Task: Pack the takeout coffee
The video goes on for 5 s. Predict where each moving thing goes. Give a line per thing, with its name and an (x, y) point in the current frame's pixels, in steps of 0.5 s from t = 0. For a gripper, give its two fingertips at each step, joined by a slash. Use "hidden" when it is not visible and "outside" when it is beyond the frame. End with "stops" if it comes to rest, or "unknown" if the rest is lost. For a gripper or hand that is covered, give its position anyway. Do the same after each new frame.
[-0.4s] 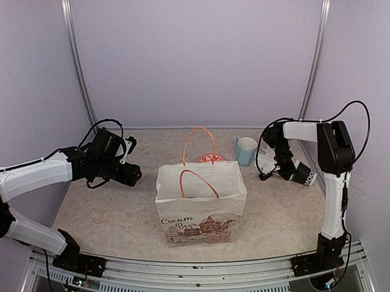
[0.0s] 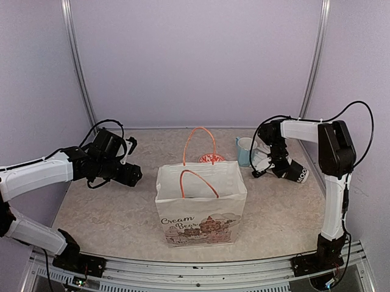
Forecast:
black paper coffee cup: (295, 172) (295, 171) (295, 170) (296, 170) (298, 172) (300, 174) (302, 177) (303, 178) (304, 178) (306, 177) (308, 177)
bundle of white wrapped straws: (272, 158) (274, 155) (276, 151) (279, 149) (285, 148) (291, 148) (293, 150) (293, 154) (291, 156) (296, 155) (301, 155)
robot's left gripper: (123, 169)/(141, 176) (122, 170)/(140, 177) (122, 165)/(140, 171) (121, 161)/(139, 166) (119, 155)/(139, 161) (118, 156)/(139, 161) (118, 155)/(139, 161) (118, 155)/(139, 161) (119, 157)/(140, 164) stops
robot's right gripper: (279, 177)/(279, 176) (275, 172)/(275, 172) (280, 166)/(280, 165) (287, 159)/(287, 158) (286, 166)/(286, 166) (295, 162)/(295, 162) (297, 164)/(297, 164) (297, 170)/(297, 169) (300, 171)/(301, 169) (303, 175)/(307, 169) (307, 173)/(312, 164)

